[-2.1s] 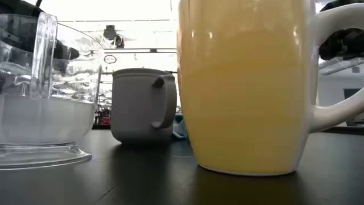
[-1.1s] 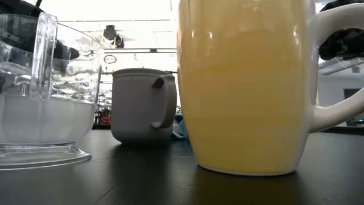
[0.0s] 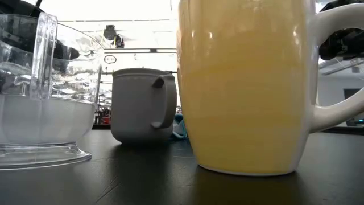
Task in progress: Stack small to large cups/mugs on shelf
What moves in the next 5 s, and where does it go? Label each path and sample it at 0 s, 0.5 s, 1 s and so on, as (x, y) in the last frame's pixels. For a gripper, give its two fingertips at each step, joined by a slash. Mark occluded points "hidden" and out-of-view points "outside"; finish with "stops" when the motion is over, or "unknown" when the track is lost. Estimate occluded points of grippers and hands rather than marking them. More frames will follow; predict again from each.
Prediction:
right gripper: (307, 24)/(309, 27) (307, 24)/(309, 27) (307, 24)/(309, 27) (307, 24)/(309, 27) (307, 24)/(309, 27) (304, 23)/(306, 26) (304, 23)/(305, 26) (296, 17)/(298, 20) (283, 6)/(286, 9) outside outside

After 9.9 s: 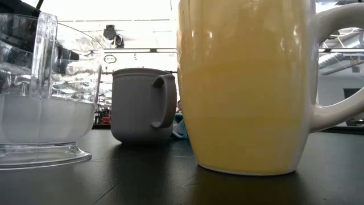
yellow and white mug: (251, 79) (251, 79) (267, 72) (237, 52) (229, 39) (222, 26) (229, 23) (218, 28) (201, 41) (190, 60) (181, 77)
right gripper: outside outside outside outside outside outside outside (216, 11)/(221, 17) (208, 25)/(213, 30) (194, 48)/(199, 52) (183, 68)/(187, 71)

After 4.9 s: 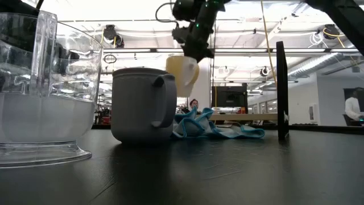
yellow and white mug: (181, 76) (179, 84) (179, 92) (180, 97) (179, 97) (179, 98) stops
right gripper: (183, 66)/(187, 69) (183, 74)/(187, 77) (185, 82)/(190, 85) (188, 86)/(193, 89) (187, 87)/(192, 90) (187, 88)/(192, 91) (182, 86)/(190, 89) (177, 83)/(189, 87) (178, 58)/(187, 63) outside outside

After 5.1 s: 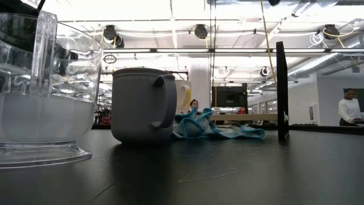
left gripper: (78, 56)/(76, 58) (78, 56)/(76, 58) (79, 56)/(77, 58) (79, 56)/(77, 58) (79, 55)/(77, 58) (80, 45)/(78, 47) (89, 25)/(88, 28) (122, 5)/(120, 8) (159, 18)/(156, 21) (176, 40)/(174, 42) (173, 57)/(171, 58)
right gripper: outside outside (300, 1)/(301, 5) (303, 2)/(305, 5) (305, 4)/(306, 7) (304, 7)/(306, 10) (304, 8)/(305, 11) (304, 9)/(305, 13) (304, 13)/(305, 16) (304, 15)/(305, 18) (303, 17)/(304, 20)

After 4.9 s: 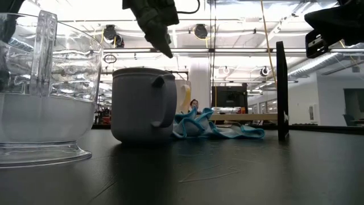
yellow and white mug: (176, 98) (176, 98) (176, 98) (176, 98) (176, 98) (176, 98) (176, 98) (176, 98) (175, 98) (172, 98) (169, 97)
left gripper: (172, 56)/(171, 58) (174, 60)/(172, 61) (172, 63)/(171, 45) (175, 63)/(173, 41) (176, 76)/(177, 54) (173, 79)/(176, 55) (172, 83)/(177, 59) (171, 86)/(178, 63) (168, 89)/(175, 69) (162, 90)/(168, 77) (156, 91)/(162, 84)
right gripper: (304, 15)/(305, 19) (297, 21)/(298, 24) (295, 23)/(296, 27) (295, 23)/(296, 27) (295, 27)/(296, 31) stops

